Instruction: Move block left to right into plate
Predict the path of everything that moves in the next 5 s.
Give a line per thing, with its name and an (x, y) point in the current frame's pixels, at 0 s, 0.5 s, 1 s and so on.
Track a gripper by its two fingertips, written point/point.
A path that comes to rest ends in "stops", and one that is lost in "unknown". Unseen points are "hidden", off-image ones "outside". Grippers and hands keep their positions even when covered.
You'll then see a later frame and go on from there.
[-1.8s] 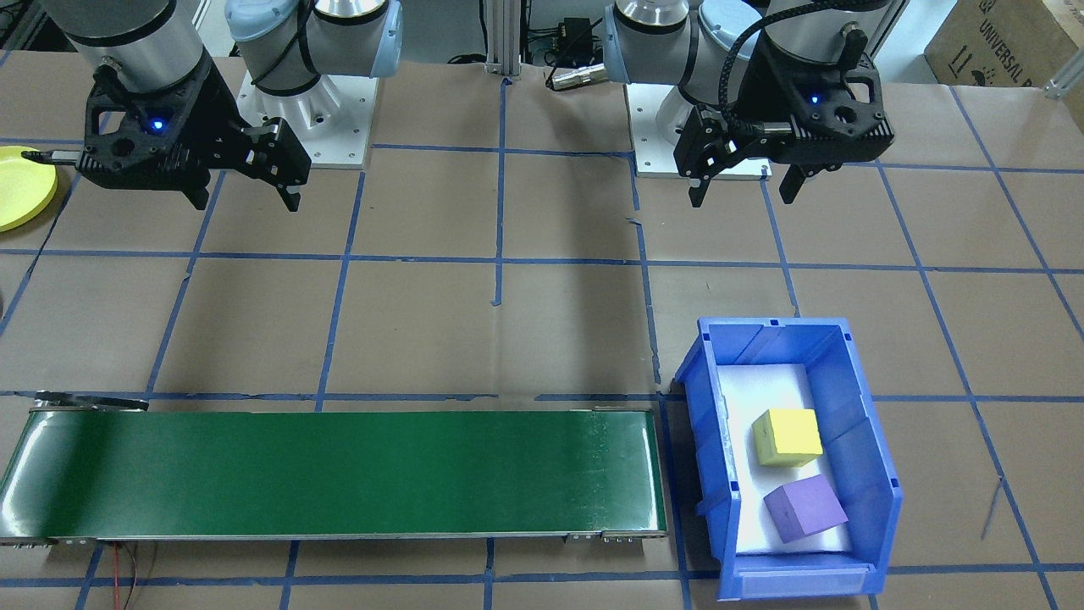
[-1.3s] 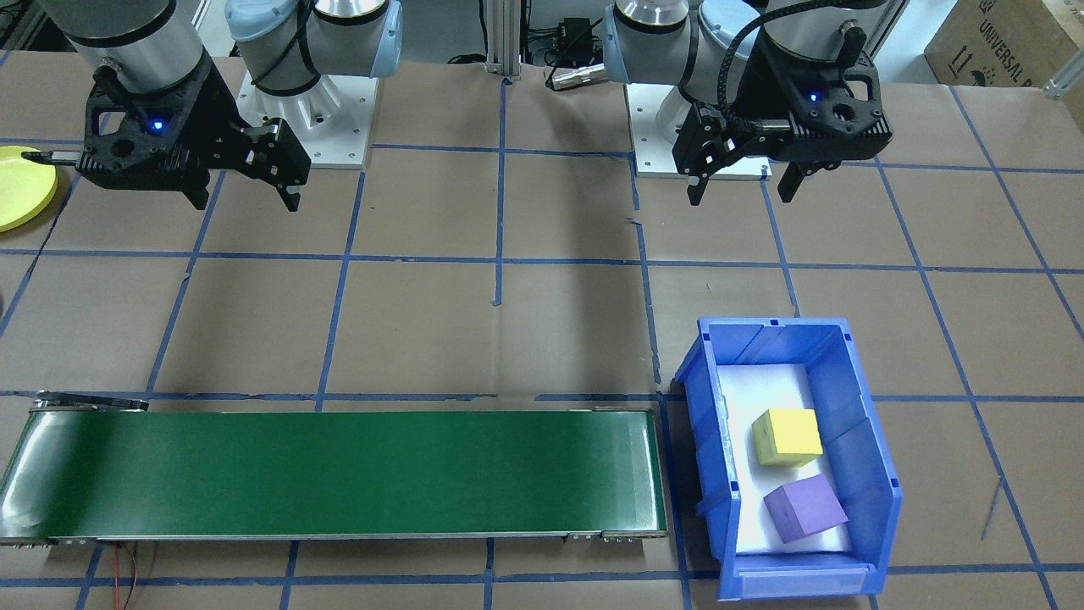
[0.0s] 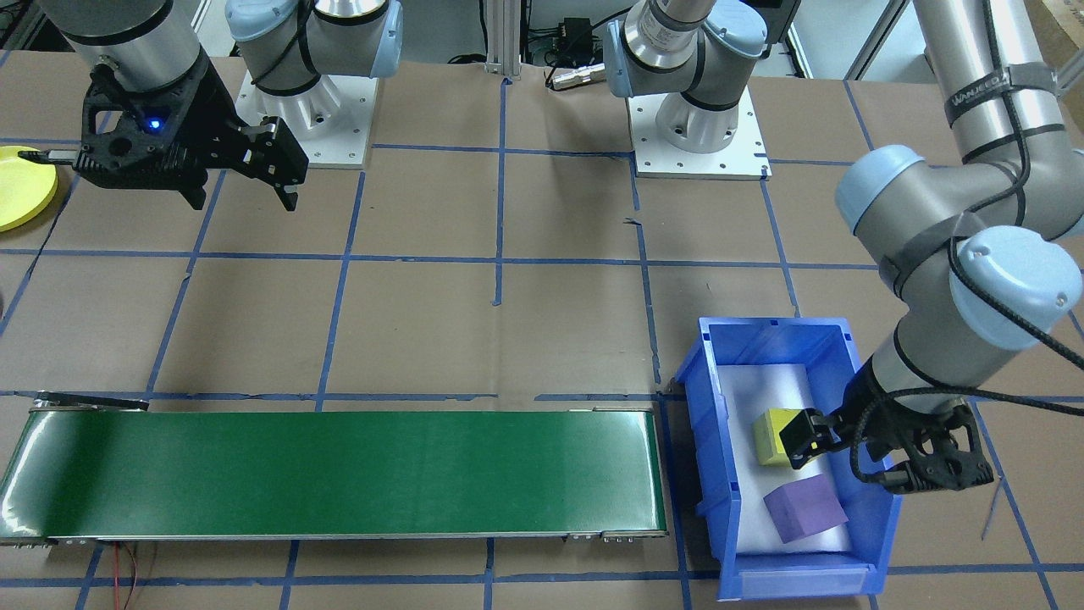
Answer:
purple block: (805, 507) (805, 507) (809, 510) (814, 513) (819, 516) (759, 505) (682, 489) (605, 474) (563, 467) (536, 466) (509, 466)
left gripper: (198, 208)/(290, 210) (194, 208)/(287, 210) (189, 209)/(283, 211) (185, 209)/(279, 211) (180, 210)/(275, 212) (180, 210)/(274, 212) (180, 210)/(274, 212) (180, 210)/(274, 212) (174, 209)/(270, 211) (176, 244)/(272, 244) (185, 304)/(280, 301)
right gripper: (793, 464)/(882, 471) (782, 497)/(872, 501) (787, 507)/(869, 509) (794, 514)/(866, 514) (801, 521)/(864, 519) (738, 508)/(800, 508) (657, 491)/(720, 492) (576, 474)/(640, 476) (595, 428)/(677, 434) (669, 412)/(761, 419) (754, 426)/(844, 432)

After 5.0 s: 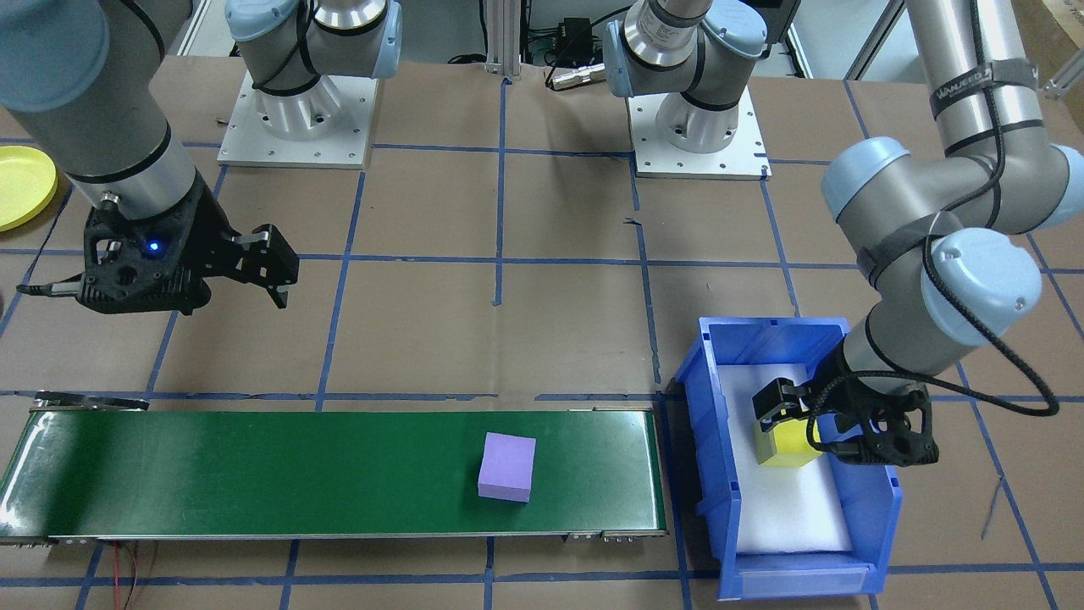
purple block: (506, 466) (479, 467) (452, 468) (425, 468) (397, 468) (369, 468) (341, 469) (315, 470) (289, 471) (232, 463) (102, 437)
yellow block: (788, 435) (788, 437) (788, 438) (794, 444) (802, 451) (770, 452) (622, 440) (609, 448) (595, 457) (579, 463) (557, 464)
left gripper: (186, 310)/(281, 307) (204, 367)/(298, 362) (221, 423)/(314, 417) (228, 442)/(322, 436) (231, 449)/(327, 443) (233, 456)/(329, 451) (230, 465)/(321, 460) (229, 470)/(316, 465) (228, 474)/(310, 471) (192, 469)/(266, 466) (76, 438)/(131, 436)
right gripper: (762, 427)/(852, 434) (758, 433)/(841, 438) (753, 439)/(829, 443) (759, 446)/(833, 449) (767, 454)/(841, 455) (736, 456)/(808, 456) (586, 443)/(659, 445) (573, 451)/(645, 453) (560, 459)/(631, 461) (552, 441)/(627, 445) (556, 365)/(644, 377)

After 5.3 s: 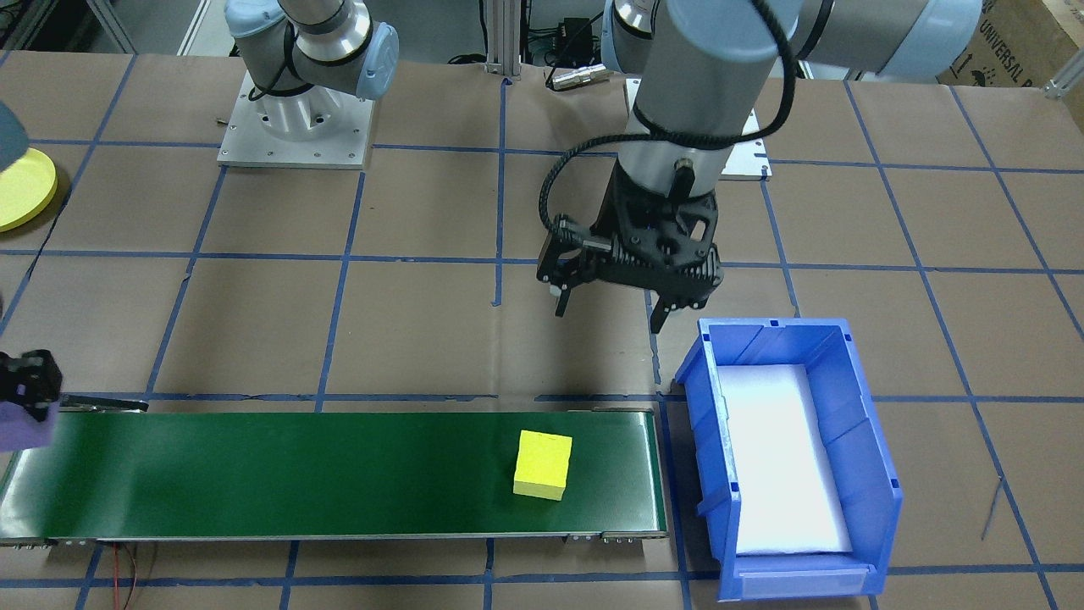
yellow block: (542, 464) (515, 464) (488, 464) (462, 464) (436, 464) (410, 464) (383, 465) (356, 466) (330, 466) (304, 467) (279, 468)
left gripper: (0, 419)/(42, 417) outside outside outside outside outside outside outside (172, 420)/(258, 419) (193, 443)/(279, 442) (215, 465)/(299, 464)
right gripper: (559, 315)/(655, 332) (587, 272)/(684, 285) (615, 228)/(712, 238) (637, 204)/(733, 211) (645, 201)/(741, 206) stops

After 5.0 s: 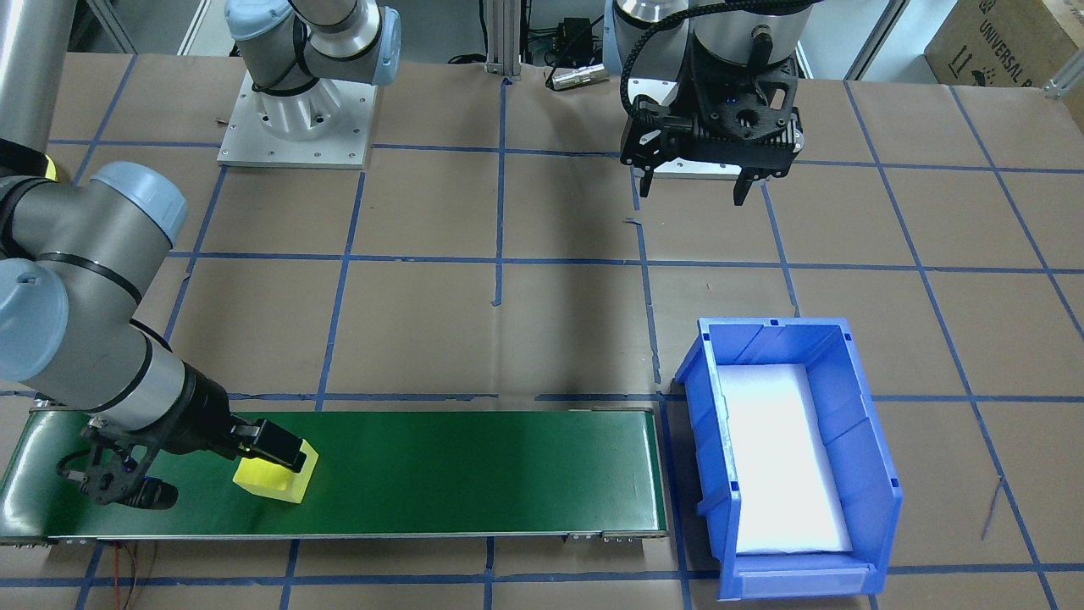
yellow block: (276, 468) (199, 433) (123, 399) (61, 371) hidden hidden (8, 178) (11, 181) stops
left gripper: (217, 468)/(301, 466) (142, 433)/(227, 432) (67, 399)/(152, 397) (7, 371)/(91, 369) outside outside (0, 178)/(10, 171) outside outside outside outside

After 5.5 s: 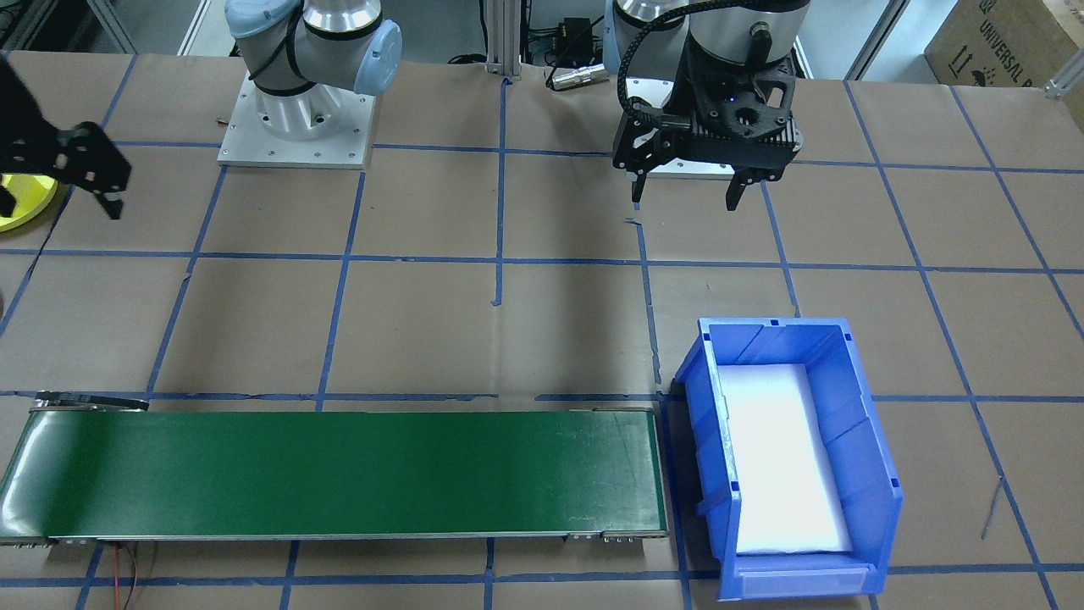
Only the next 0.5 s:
left gripper: (8, 215)/(115, 217) (176, 199)/(278, 205)

